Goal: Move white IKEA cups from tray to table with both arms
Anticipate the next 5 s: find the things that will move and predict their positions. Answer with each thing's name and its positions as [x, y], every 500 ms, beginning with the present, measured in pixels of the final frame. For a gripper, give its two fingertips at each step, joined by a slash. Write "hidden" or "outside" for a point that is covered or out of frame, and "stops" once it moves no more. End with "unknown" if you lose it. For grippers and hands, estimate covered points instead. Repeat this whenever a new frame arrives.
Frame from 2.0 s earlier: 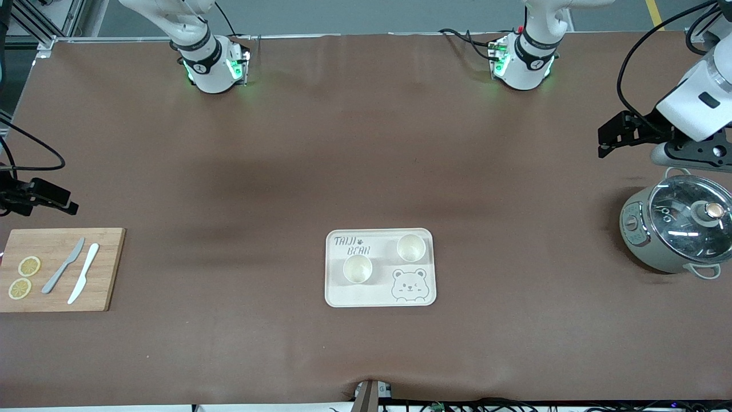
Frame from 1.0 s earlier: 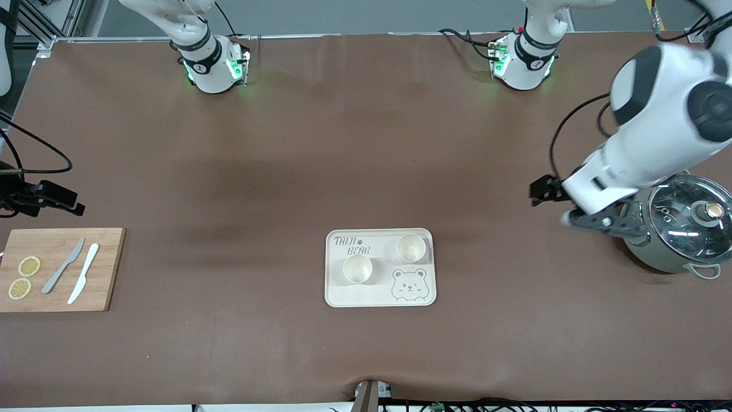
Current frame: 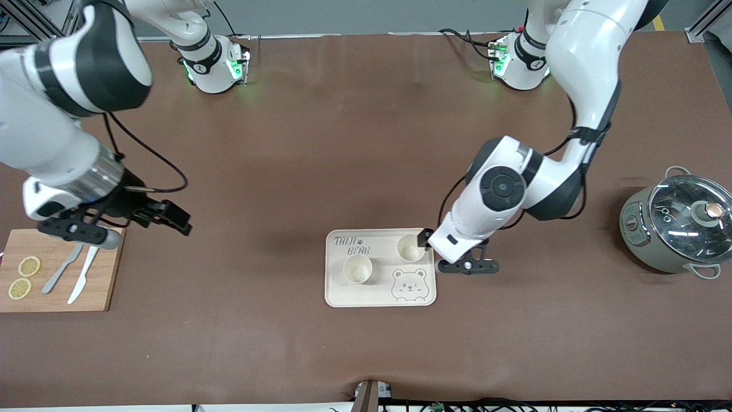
white cup: [412, 247] [412, 247] [412, 247] [412, 247] [412, 247] [420, 245] [447, 245] [473, 245] [495, 243] [502, 232] [508, 221]
robot's left gripper: [426, 248]/[461, 248] [411, 256]/[444, 255] [412, 248]/[444, 248] [412, 244]/[443, 243] [413, 245]/[438, 244] [424, 246]/[426, 246] [431, 255]/[432, 255] [470, 258]/[472, 258] [512, 240]/[513, 240] [540, 217]/[541, 217] [530, 215]/[531, 215]
robot's right gripper: [151, 224]/[189, 232] [217, 241]/[252, 251] [266, 243]/[299, 253] [291, 246]/[323, 256] [306, 250]/[337, 259] [313, 254]/[343, 262] [321, 259]/[351, 267] [323, 262]/[353, 269] [329, 262]/[358, 269] stops

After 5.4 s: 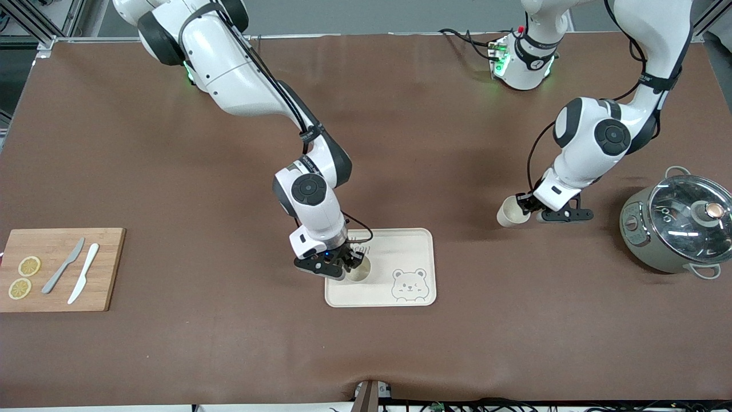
white cup: [357, 268] [354, 269] [322, 270] [279, 271] [237, 272] [200, 270] [185, 271] [195, 271] stops
robot's left gripper: [525, 213]/[526, 213] [524, 213]/[525, 213] [533, 215]/[535, 215] [531, 217]/[534, 217] [525, 219]/[550, 219] [526, 217]/[558, 215] [545, 227]/[582, 223] [583, 207]/[628, 206] [596, 180]/[645, 181] [601, 166]/[651, 168] [601, 165]/[651, 167]
robot's right gripper: [341, 267]/[349, 269] [344, 269]/[345, 269] [331, 275]/[332, 275] [275, 276]/[276, 276] [225, 274]/[226, 274] [187, 274]/[188, 273] [174, 277]/[175, 276] [184, 277]/[185, 276] [187, 277]/[189, 277] [184, 278]/[194, 277] [163, 277]/[195, 273]

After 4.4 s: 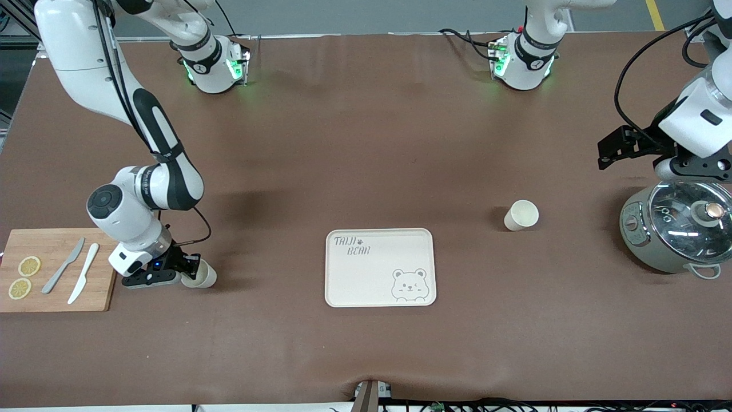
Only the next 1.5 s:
robot's right gripper: [185, 278]/[193, 277] [167, 278]/[198, 273] [113, 265]/[149, 260] [38, 206]/[83, 202]

